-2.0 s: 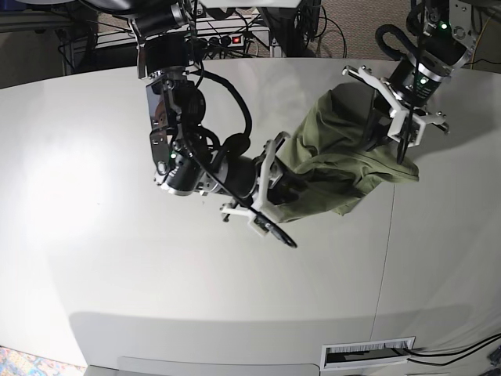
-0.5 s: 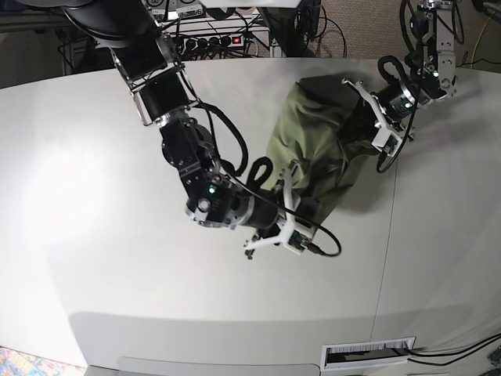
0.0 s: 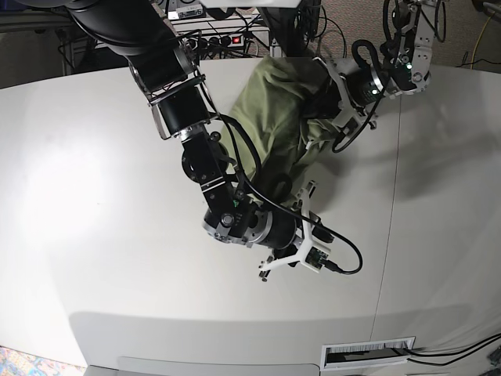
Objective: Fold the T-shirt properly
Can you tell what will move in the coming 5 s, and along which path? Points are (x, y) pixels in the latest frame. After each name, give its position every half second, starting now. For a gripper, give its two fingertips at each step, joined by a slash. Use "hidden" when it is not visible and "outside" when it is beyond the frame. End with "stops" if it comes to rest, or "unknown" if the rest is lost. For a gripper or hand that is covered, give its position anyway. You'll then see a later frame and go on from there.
olive green T-shirt: (276, 125) (274, 125) (301, 154) (303, 155) (303, 156) (303, 156) (302, 157) (302, 160) (303, 161) (308, 163) (315, 169)
robot's left gripper: (303, 116)/(302, 115) (303, 126)/(302, 125) (337, 167)/(337, 166) (362, 198)/(361, 197) (332, 144)/(331, 143) (336, 136)/(334, 135) (347, 133)/(346, 132) (345, 139)/(344, 138) (341, 146)/(340, 145) (333, 154)/(331, 153) (348, 175)/(347, 174)
robot's right gripper: (321, 234)/(315, 244) (316, 231)/(310, 242) (293, 241)/(285, 249) (280, 235)/(273, 243) (259, 217)/(252, 225) (225, 217)/(219, 223) (191, 204)/(185, 209) (206, 202)/(201, 207) (220, 192)/(214, 197) (251, 174)/(245, 178) (268, 172)/(262, 177)

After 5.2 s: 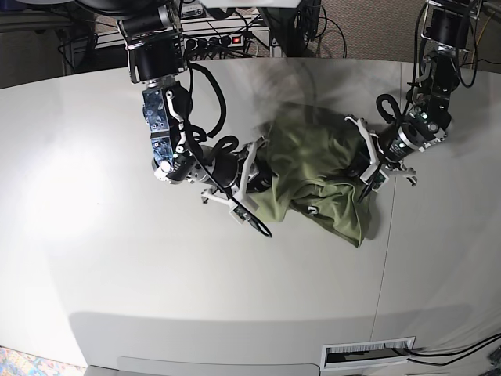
olive green T-shirt: (317, 172) (327, 187) (334, 196) (327, 194) stops
robot's left gripper: (351, 177)/(350, 176) (366, 183)/(365, 183) (383, 189)/(380, 187) (365, 196)/(360, 192) (356, 194)/(350, 189) (405, 162)/(399, 159) (403, 110)/(397, 108) (398, 66)/(392, 64) (396, 27)/(391, 26) outside outside
robot's right gripper: (269, 172)/(264, 177) (262, 181)/(257, 185) (265, 179)/(259, 183) (263, 176)/(257, 180) (254, 163)/(249, 168) (228, 138)/(225, 141) (184, 97)/(181, 99) (160, 50)/(157, 52) (162, 2)/(159, 4) outside outside

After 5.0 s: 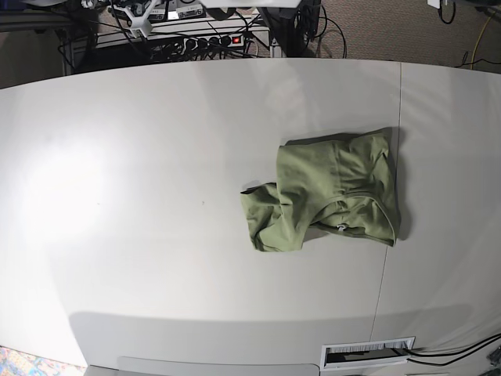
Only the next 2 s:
robot's right gripper: outside outside (177, 4)/(177, 4) (184, 1)/(184, 1) outside

